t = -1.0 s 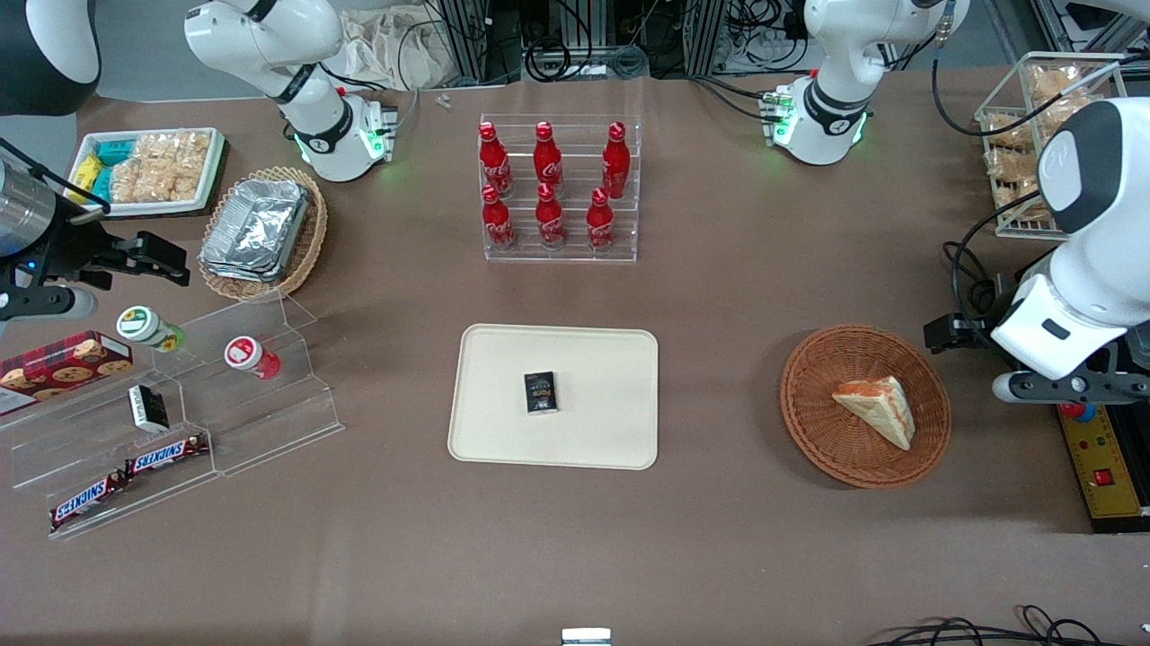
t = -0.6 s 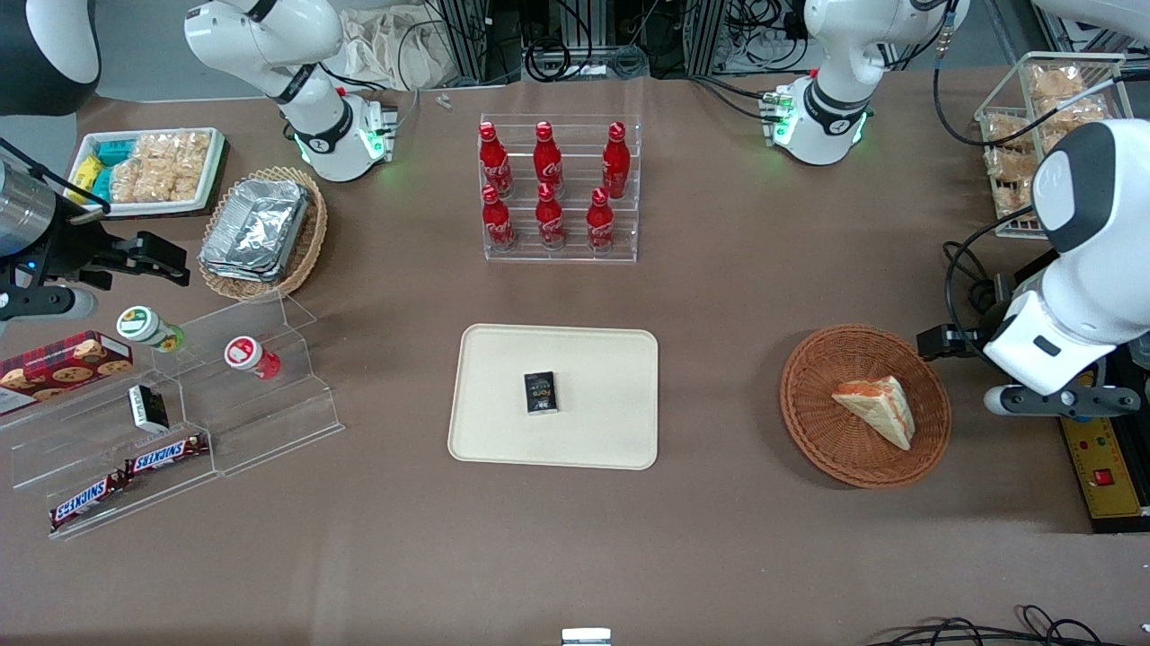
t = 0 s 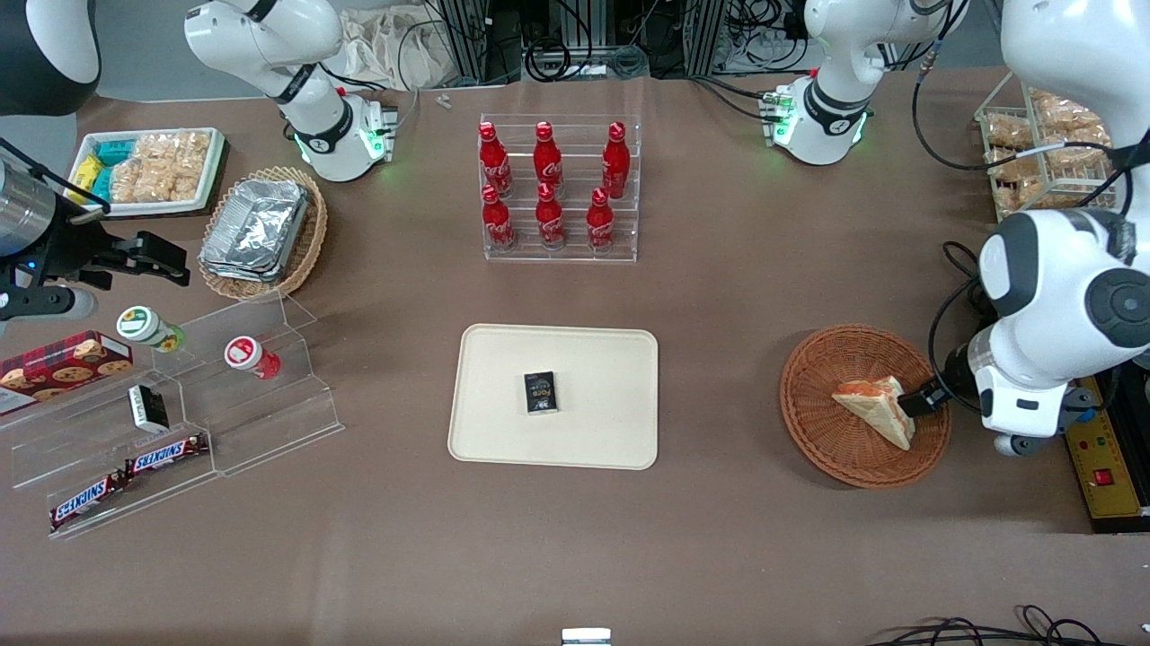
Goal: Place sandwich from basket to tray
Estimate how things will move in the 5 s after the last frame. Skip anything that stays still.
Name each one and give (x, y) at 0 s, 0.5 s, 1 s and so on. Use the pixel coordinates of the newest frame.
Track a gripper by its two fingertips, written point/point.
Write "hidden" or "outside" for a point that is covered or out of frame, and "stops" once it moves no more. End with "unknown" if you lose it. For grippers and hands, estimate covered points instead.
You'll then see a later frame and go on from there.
triangular sandwich: (877, 407) (878, 407) (885, 403) (893, 399) (897, 397) hidden hidden hidden (615, 409) stops
right gripper: (911, 395)/(904, 415) (894, 396)/(881, 416) (900, 394)/(886, 414) (906, 391)/(891, 412) (860, 392)/(842, 410) (755, 396)/(734, 407) (649, 401)/(627, 404) (629, 403)/(603, 405) (627, 405)/(599, 407) (759, 396)/(727, 399) (923, 359)/(895, 369)

